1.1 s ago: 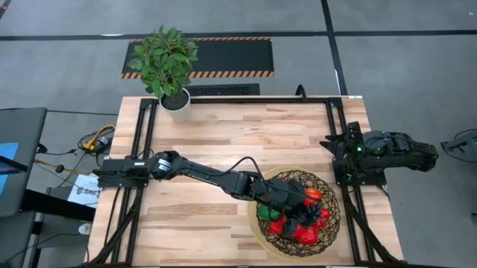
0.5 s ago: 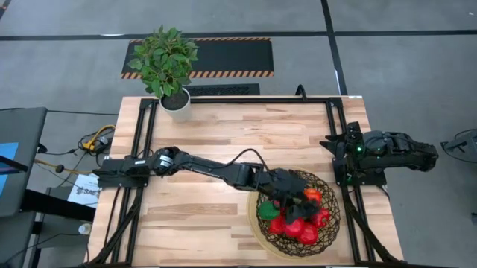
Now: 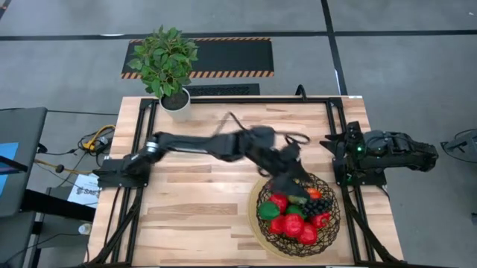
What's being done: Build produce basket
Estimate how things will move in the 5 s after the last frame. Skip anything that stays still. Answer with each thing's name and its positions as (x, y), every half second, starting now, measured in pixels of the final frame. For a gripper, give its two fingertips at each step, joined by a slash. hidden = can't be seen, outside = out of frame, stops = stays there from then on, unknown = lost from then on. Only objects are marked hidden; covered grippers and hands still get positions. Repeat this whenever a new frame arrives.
robot's left gripper: (314, 183)/(311, 196) (249, 135)/(249, 157) (201, 134)/(200, 150) (176, 139)/(175, 153) (184, 143)/(184, 155) stops
robot's right gripper: (320, 142)/(326, 137) (324, 133)/(326, 125) (322, 131)/(324, 121) (306, 138)/(309, 128) (302, 142)/(305, 132) stops

